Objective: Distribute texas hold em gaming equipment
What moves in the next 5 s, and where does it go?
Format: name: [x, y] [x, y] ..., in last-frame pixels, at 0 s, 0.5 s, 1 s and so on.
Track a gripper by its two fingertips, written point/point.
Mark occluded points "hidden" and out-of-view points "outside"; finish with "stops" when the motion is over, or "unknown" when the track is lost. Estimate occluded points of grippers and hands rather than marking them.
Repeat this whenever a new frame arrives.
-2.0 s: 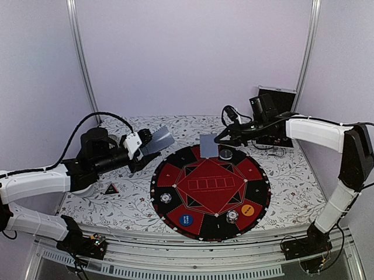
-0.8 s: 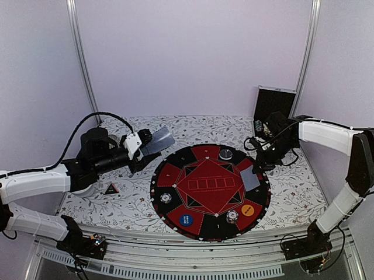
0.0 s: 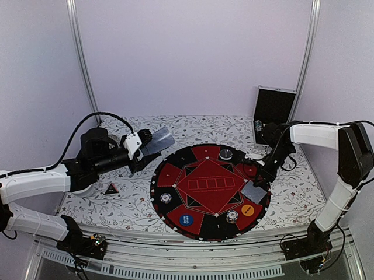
blue-backed playing card: hidden hidden hidden hidden hidden [158, 144] [161, 143] [163, 142] [167, 141] [182, 121] [197, 128]
robot's right gripper: [255, 185]/[255, 185] [256, 193]/[257, 186] [251, 136]/[264, 118] [208, 104]/[218, 96] [164, 140]/[176, 133] [164, 144]/[177, 137] [167, 143]/[175, 137] [170, 142]/[172, 141] [174, 139]/[174, 139] [185, 125]/[185, 125] [212, 109]/[212, 109]

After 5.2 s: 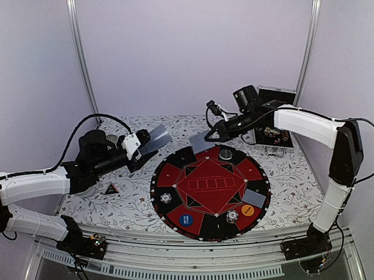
deck of blue-backed cards: [155, 140] [155, 140] [155, 140] [155, 140] [155, 140] [155, 140] [155, 142] [156, 145] [161, 151] [165, 157] [169, 158]
blue-backed playing card: [202, 141] [176, 195] [168, 213] [167, 216] stops
robot's left gripper: [149, 137]/[157, 151] [149, 137]/[157, 151] [149, 137]/[157, 151] [149, 137]/[157, 151] [149, 137]/[157, 151] [149, 137]/[157, 151] [150, 139]/[157, 154] [151, 141]/[158, 156] [155, 146]/[161, 161] [162, 153]/[167, 168] [165, 155]/[170, 171]
robot's right gripper: [205, 140]/[205, 140] [171, 200]/[172, 200] [171, 208]/[171, 208] [170, 212]/[172, 211] [169, 207]/[173, 205] [182, 180]/[191, 176] [186, 120]/[201, 113] [160, 144]/[173, 137] [161, 147]/[175, 139] [166, 155]/[179, 145] [173, 153]/[187, 143]

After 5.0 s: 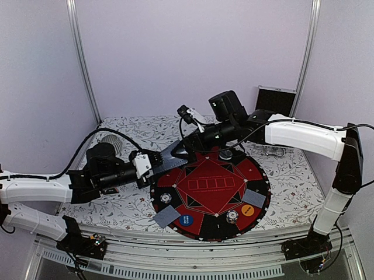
blue-backed playing card: [172, 153] [175, 153] [177, 152] [181, 150] [188, 146] [212, 146] [244, 157] [252, 185] [254, 188] [253, 191] [253, 195]
robot's right gripper: [173, 153]/[186, 143] [176, 154]/[186, 145] [180, 152]/[185, 148] [185, 151]/[187, 150] [190, 148]/[190, 148] [207, 126]/[207, 126] [245, 163]/[245, 163] [254, 185]/[255, 186] [257, 187]/[258, 188] [254, 193]/[255, 193] [256, 194]/[257, 195]

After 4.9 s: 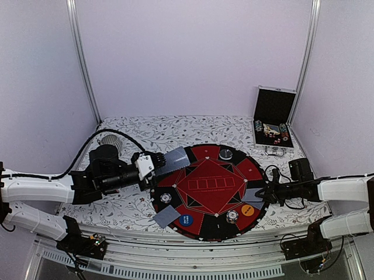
robot's right gripper: [256, 194]/[257, 195] [256, 192]/[257, 193] [257, 194]/[257, 194] [257, 194]/[257, 194] [255, 191]/[257, 197] [259, 182]/[264, 198] [259, 141]/[269, 154] [188, 154]/[197, 146] [182, 162]/[193, 151] [185, 161]/[194, 152] [189, 158]/[190, 157]

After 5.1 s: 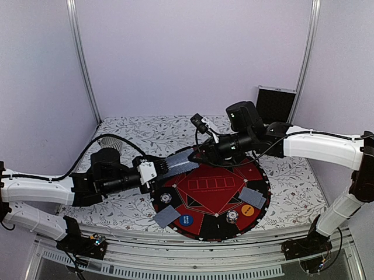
deck of blue-backed cards: [175, 166] [174, 165] [173, 163] [170, 157] stops
blue-backed playing card: [183, 160] [201, 144] [218, 128] [184, 175] [170, 201] [169, 211] [169, 214] stops
robot's left gripper: [169, 161]/[174, 176] [169, 160]/[174, 176] [168, 159]/[173, 175] [164, 152]/[171, 168] stops
robot's right gripper: [190, 158]/[190, 157] [198, 149]/[198, 149] [230, 121]/[230, 121] [190, 174]/[190, 174] [173, 200]/[173, 200] [174, 208]/[174, 208] [174, 210]/[175, 209] [173, 208]/[176, 205] [176, 196]/[185, 185] [196, 159]/[210, 145] [172, 159]/[181, 148]

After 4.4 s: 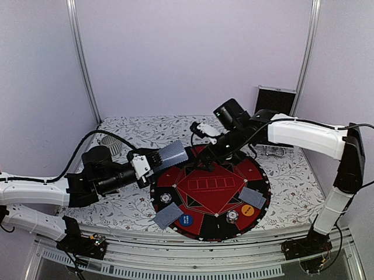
deck of blue-backed cards: [170, 156] [170, 156] [169, 156] [169, 157] [169, 157] [167, 152] [164, 146] [161, 140] [156, 134] [154, 131] [153, 131]
blue-backed playing card: hidden hidden [173, 152] [176, 150] [181, 147] [190, 140] [200, 132] [208, 125] hidden [189, 186] [190, 188]
robot's left gripper: [163, 151]/[170, 167] [164, 151]/[170, 167] [164, 152]/[170, 167] [164, 152]/[170, 168] [164, 152]/[170, 168] [164, 152]/[170, 168] [161, 148]/[168, 163] [152, 136]/[162, 149] [146, 131]/[157, 142] stops
robot's right gripper: [194, 168]/[208, 153] [173, 156]/[183, 144] [174, 156]/[182, 147] [179, 154]/[186, 146] [185, 148]/[186, 147] [194, 140]/[194, 140] [215, 119]/[215, 119] [210, 130]/[211, 130] [191, 159]/[191, 158] [190, 171]/[190, 170] [190, 185]/[190, 184]

